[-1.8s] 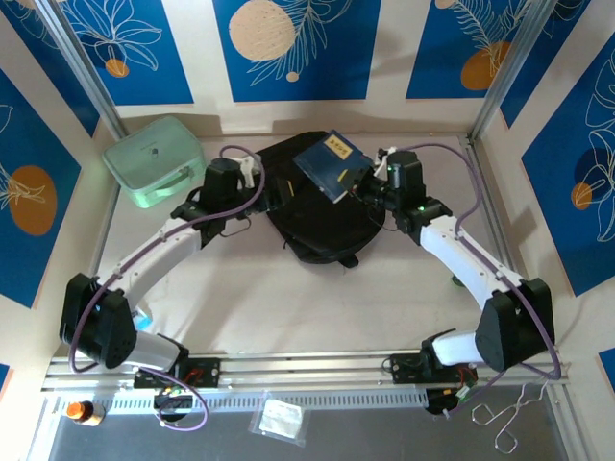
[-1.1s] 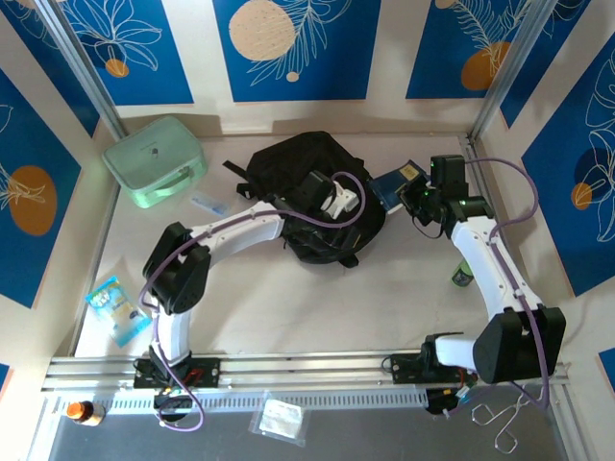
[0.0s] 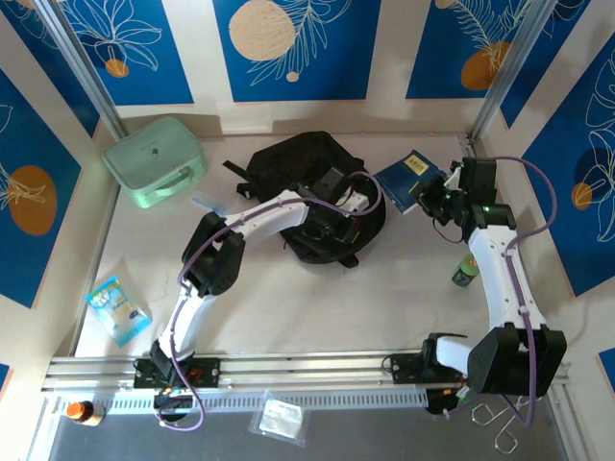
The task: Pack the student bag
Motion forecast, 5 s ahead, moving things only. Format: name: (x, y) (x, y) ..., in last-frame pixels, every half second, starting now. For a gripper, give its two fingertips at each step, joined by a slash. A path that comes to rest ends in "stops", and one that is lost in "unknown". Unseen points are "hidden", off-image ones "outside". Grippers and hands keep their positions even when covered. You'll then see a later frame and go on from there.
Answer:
blue notebook with yellow label: (410, 181) (419, 197) (421, 199) (421, 199) (421, 200) (421, 201) (421, 203) (420, 205) (396, 219) (363, 219) (346, 211)
robot's left gripper: (352, 238)/(352, 238) (348, 222)/(352, 225) (346, 242)/(352, 249) (345, 243)/(350, 250) (349, 241)/(354, 247) (349, 245)/(352, 248) (348, 239)/(349, 239) (342, 222)/(343, 222) (333, 200)/(333, 200) (340, 186)/(340, 186) (341, 186)/(341, 186)
robot's right gripper: (415, 193)/(417, 195) (423, 209)/(425, 211) (424, 210)/(426, 212) (425, 210)/(426, 212) (424, 211)/(426, 213) (425, 211)/(426, 213) (424, 212)/(426, 214) (424, 215)/(426, 217) (412, 232)/(413, 234) (370, 228)/(371, 230) (345, 205)/(346, 206)

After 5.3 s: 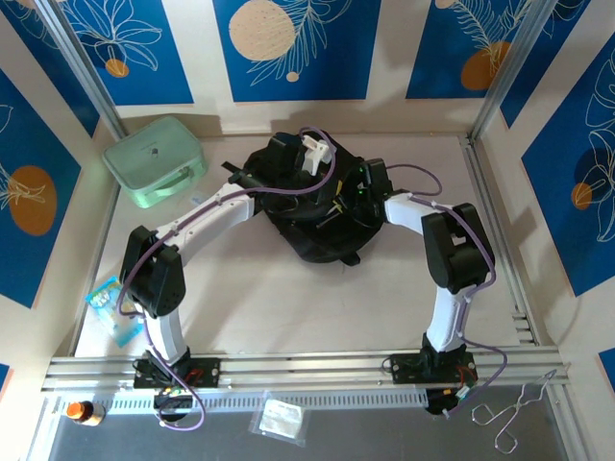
black backpack: (314, 195) (314, 195) (316, 195) (316, 195) (318, 195) (321, 192) (324, 189) (325, 189) (326, 189) (327, 190) (332, 192)
robot's left gripper: (341, 186)/(341, 186) (339, 187)/(341, 188) (280, 207)/(296, 208) (252, 203)/(261, 198) (264, 197)/(265, 196) (273, 185)/(273, 185) (280, 179)/(280, 179) stops
robot's right gripper: (332, 198)/(335, 202) (361, 205)/(369, 218) (386, 209)/(399, 225) (372, 221)/(387, 236) (364, 239)/(377, 252) (374, 226)/(378, 230) (383, 199)/(401, 210) (321, 227)/(336, 233) (317, 221)/(327, 226) (322, 227)/(322, 227) (342, 238)/(342, 238)

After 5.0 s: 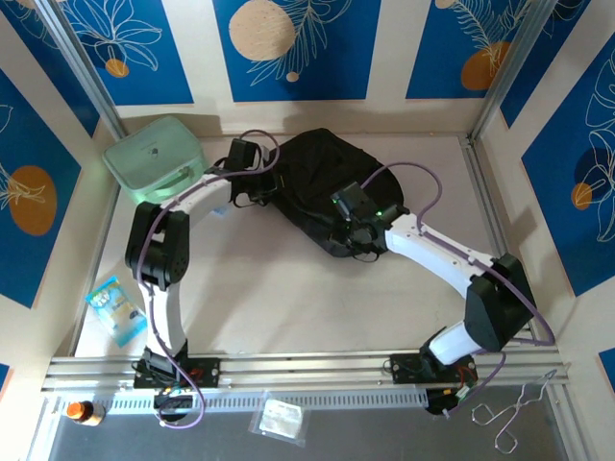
black backpack: (332, 192) (334, 194) (335, 194) (333, 192) (331, 190) (327, 188) (327, 188) (324, 187) (322, 186) (319, 183) (316, 181)
robot's left gripper: (279, 185)/(279, 185) (281, 189)/(281, 189) (278, 184)/(278, 184) (278, 185)/(278, 185) (262, 190)/(276, 186) (280, 223)/(296, 212) (309, 236)/(317, 228) (308, 227)/(308, 227) (304, 226)/(304, 226) (277, 213)/(283, 209) (263, 234)/(275, 222)
robot's right gripper: (342, 238)/(342, 238) (344, 241)/(344, 241) (354, 243)/(354, 243) (359, 244)/(359, 244) (356, 243)/(356, 243) (337, 230)/(337, 230) (337, 233)/(337, 233) (357, 242)/(357, 242) (373, 241)/(374, 241) (360, 231)/(360, 231) (318, 219)/(318, 219)

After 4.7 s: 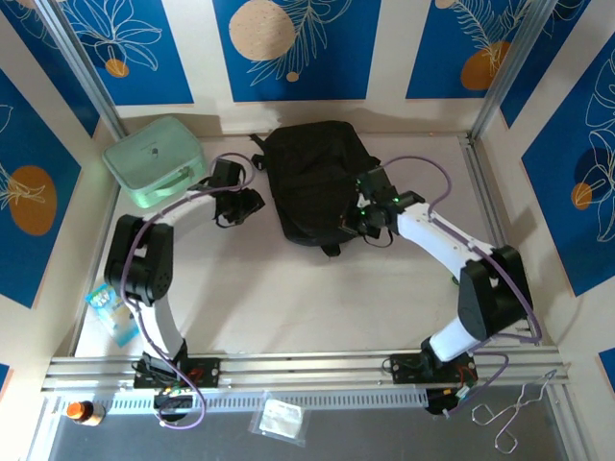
black backpack: (318, 182) (315, 180) (313, 179) (313, 179) (314, 179) (314, 180) (309, 188) (304, 196) (301, 209) (305, 216) (306, 218)
robot's left gripper: (250, 214)/(261, 207) (271, 247)/(284, 230) (267, 236)/(279, 218) (279, 234)/(291, 217) (285, 224)/(287, 222) (283, 224)/(283, 223) (273, 229)/(274, 229) (278, 240)/(278, 240) (265, 269)/(274, 268) (278, 209)/(297, 210) (317, 194)/(330, 196)
robot's right gripper: (345, 226)/(345, 226) (307, 222)/(307, 222) (301, 228)/(302, 228) (308, 230)/(308, 230) (336, 230)/(336, 230) (361, 224)/(361, 224) (369, 216)/(369, 216) (371, 204)/(371, 204) (373, 233)/(373, 233) (366, 207)/(384, 217) (355, 193)/(369, 200)

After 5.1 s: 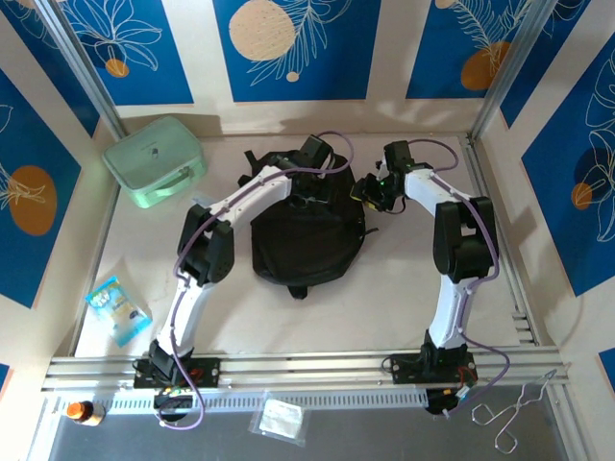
robot's left gripper: (318, 195)/(330, 197) (318, 201)/(330, 204) (325, 199)/(325, 199) (320, 196)/(320, 196) (302, 196)/(302, 196) (275, 205)/(275, 205) (242, 209)/(258, 206) (203, 213)/(230, 203) (202, 211)/(222, 203) (207, 211)/(224, 203) (204, 219)/(225, 210)
robot's right gripper: (355, 197)/(366, 203) (352, 202)/(361, 207) (353, 205)/(360, 208) (355, 207)/(361, 210) (359, 210)/(360, 210) (366, 205)/(371, 206) (347, 197)/(365, 202) (344, 211)/(368, 218) stops

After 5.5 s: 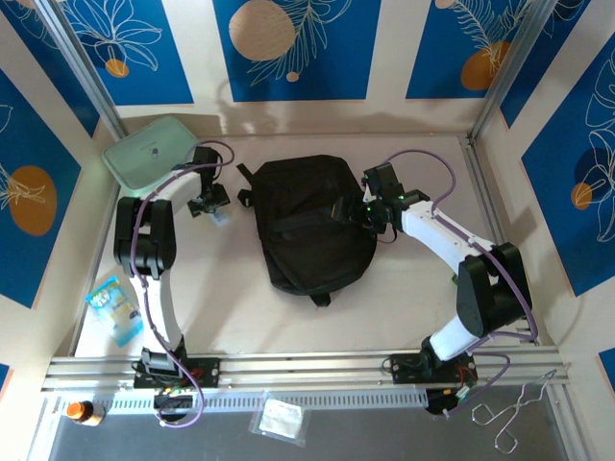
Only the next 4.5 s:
small translucent plastic case: (212, 212) (211, 212) (215, 215) (234, 212) (252, 209) (286, 214) (330, 225) (365, 228) (366, 203) (338, 205)
robot's left gripper: (201, 211)/(220, 204) (204, 213)/(217, 208) (211, 216)/(221, 210) (245, 216)/(250, 207) (254, 210)/(258, 199) (250, 205)/(259, 188) (273, 196)/(290, 190) (304, 216)/(315, 215) (316, 222)/(322, 222) (311, 228)/(315, 230)
robot's right gripper: (340, 215)/(364, 222) (340, 215)/(364, 222) (323, 214)/(346, 221) (268, 224)/(289, 225) (257, 213)/(270, 213) (270, 207)/(273, 208) (344, 216)/(347, 218) (371, 235)/(374, 238) (370, 205)/(373, 207) (350, 205)/(353, 207)

